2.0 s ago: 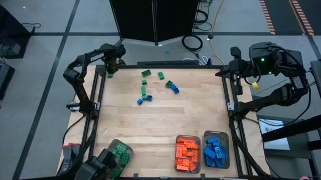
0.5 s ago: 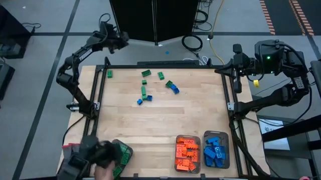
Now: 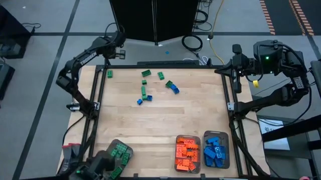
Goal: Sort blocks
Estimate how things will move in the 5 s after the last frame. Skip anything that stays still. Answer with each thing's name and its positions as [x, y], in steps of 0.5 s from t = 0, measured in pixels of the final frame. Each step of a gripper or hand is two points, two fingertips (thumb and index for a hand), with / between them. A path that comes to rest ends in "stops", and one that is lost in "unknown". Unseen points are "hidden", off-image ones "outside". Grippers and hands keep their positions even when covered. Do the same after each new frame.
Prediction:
gray bin of green blocks: [116, 159] [116, 159] [116, 159] [114, 159] [113, 159] [106, 159] stops
operator's hand: outside outside [102, 175]/[98, 170] [121, 173]/[115, 169] [140, 171]/[133, 167] [133, 168]/[125, 163] [123, 170]/[116, 165] [106, 166]/[97, 162] outside outside outside
robot's left gripper: [110, 55]/[110, 55] [106, 70]/[106, 70] [108, 76]/[108, 76] [120, 64]/[120, 64] [155, 66]/[155, 66] [142, 70]/[142, 70] [131, 62]/[131, 62] [113, 60]/[113, 60] [109, 66]/[109, 66] [109, 70]/[109, 70] [131, 66]/[131, 66]
robot's right gripper: [214, 71]/[214, 71] [213, 72]/[213, 72] [213, 72]/[213, 72] [213, 72]/[213, 72] [213, 72]/[213, 72] [214, 73]/[214, 73] [214, 73]/[214, 73] [215, 75]/[215, 75] [215, 76]/[215, 76] [215, 75]/[215, 75] [195, 65]/[195, 65]

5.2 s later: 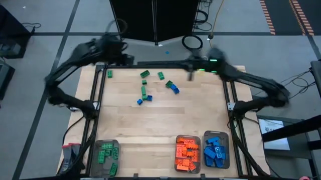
operator's hand: outside outside outside outside outside [106, 171]/[100, 172] [113, 166]/[107, 169] [119, 160]/[113, 164] [113, 156]/[106, 160] [100, 165]/[94, 165] [97, 167]/[90, 165]
robot's left gripper: [132, 61]/[132, 61] [117, 59]/[117, 59] [121, 66]/[121, 66] [117, 70]/[117, 70] [115, 72]/[115, 72] [112, 67]/[112, 67] [111, 64]/[111, 64] [115, 53]/[115, 53] [110, 39]/[110, 39] [102, 50]/[102, 50] [104, 64]/[104, 64]
robot's right gripper: [175, 63]/[175, 63] [129, 72]/[129, 72] [135, 74]/[135, 74] [155, 65]/[155, 65] [174, 41]/[174, 41] [189, 42]/[189, 42] [191, 45]/[191, 45] [197, 43]/[197, 43] [202, 47]/[202, 47] [204, 45]/[204, 45] [204, 45]/[204, 45]

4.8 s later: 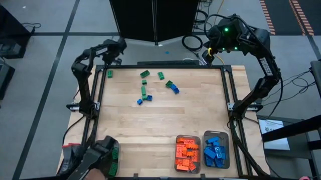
operator's hand: [99, 170]/[92, 167] [94, 164]/[88, 161] [94, 167]/[88, 164] [97, 168]/[89, 167] [97, 169]/[89, 168] [96, 167]/[86, 168] [98, 166]/[87, 168] [102, 169]/[93, 169] [98, 167]/[88, 168] [100, 166]/[91, 167] [102, 170]/[93, 169]
robot's left gripper: [105, 61]/[105, 61] [104, 65]/[104, 65] [102, 68]/[102, 68] [114, 71]/[114, 71] [113, 77]/[113, 77] [109, 77]/[109, 77] [109, 74]/[109, 74] [120, 78]/[120, 78] [110, 74]/[110, 74] [109, 75]/[109, 75] [115, 77]/[115, 77]

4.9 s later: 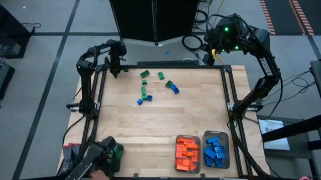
green block: hidden [115, 70] [116, 71] [133, 82] [143, 89] stops
green block: [144, 74] [144, 74] [144, 74] [144, 74] [144, 74] hidden hidden hidden [140, 70] [139, 69] hidden
operator's hand: [102, 171]/[94, 170] [102, 165]/[92, 165] [104, 167]/[95, 168] outside outside outside outside outside [125, 174]/[119, 172] [131, 177]/[125, 174] outside
robot's left gripper: [116, 78]/[116, 78] [113, 71]/[113, 71] [116, 73]/[116, 73] [128, 82]/[128, 82] [146, 86]/[146, 86] [148, 90]/[148, 90] [150, 86]/[150, 86] [143, 71]/[143, 71] [137, 68]/[137, 68] [139, 67]/[139, 67] [142, 67]/[142, 67]
robot's right gripper: [199, 48]/[199, 48] [199, 47]/[199, 47] [199, 47]/[199, 47] [200, 49]/[200, 49] [199, 50]/[199, 50] [199, 54]/[199, 54] [200, 55]/[200, 55] [199, 55]/[199, 55] [199, 54]/[199, 54] [197, 57]/[197, 57] [196, 57]/[196, 57]

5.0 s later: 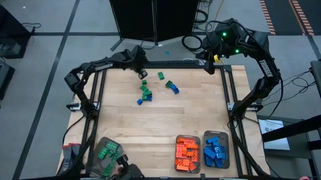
gray bin of green blocks: [107, 157] [107, 157] [105, 156] [105, 155] [104, 152] [103, 151] [105, 152] [104, 152] [102, 157] [101, 159] [100, 159]
operator's hand: outside outside outside [120, 155]/[116, 159] [118, 150]/[113, 146] [116, 158]/[108, 131] [97, 156]/[92, 147] [99, 161]/[94, 152] [97, 166]/[92, 158] [106, 169]/[100, 163] [118, 170]/[110, 167]
robot's left gripper: [142, 67]/[142, 67] [134, 64]/[134, 64] [126, 62]/[126, 62] [143, 52]/[143, 52] [133, 47]/[133, 47] [136, 27]/[136, 27] [123, 27]/[123, 27] [130, 35]/[130, 35] [129, 45]/[129, 45] [129, 25]/[129, 25] [139, 29]/[139, 29]
robot's right gripper: [196, 57]/[196, 57] [196, 56]/[196, 56] [193, 56]/[193, 56] [189, 57]/[189, 57] [188, 58]/[188, 58] [186, 55]/[186, 55] [185, 55]/[185, 55] [185, 54]/[185, 54] [184, 54]/[184, 54] [188, 58]/[188, 58] [205, 61]/[205, 61]

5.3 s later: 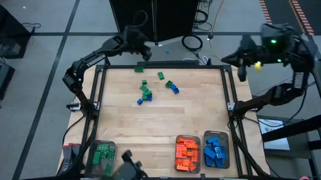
robot's left gripper: [150, 48]/[150, 48] [167, 68]/[168, 73] [152, 69]/[155, 75] [143, 69]/[148, 72] [137, 65]/[143, 67] [141, 64]/[146, 66] [143, 70]/[146, 72] [142, 68]/[145, 69] [142, 69]/[144, 70] [143, 68]/[145, 69] [144, 68]/[145, 68]
robot's right gripper: [220, 60]/[220, 60] [236, 69]/[236, 69] [224, 77]/[224, 77] [220, 70]/[220, 69] stops

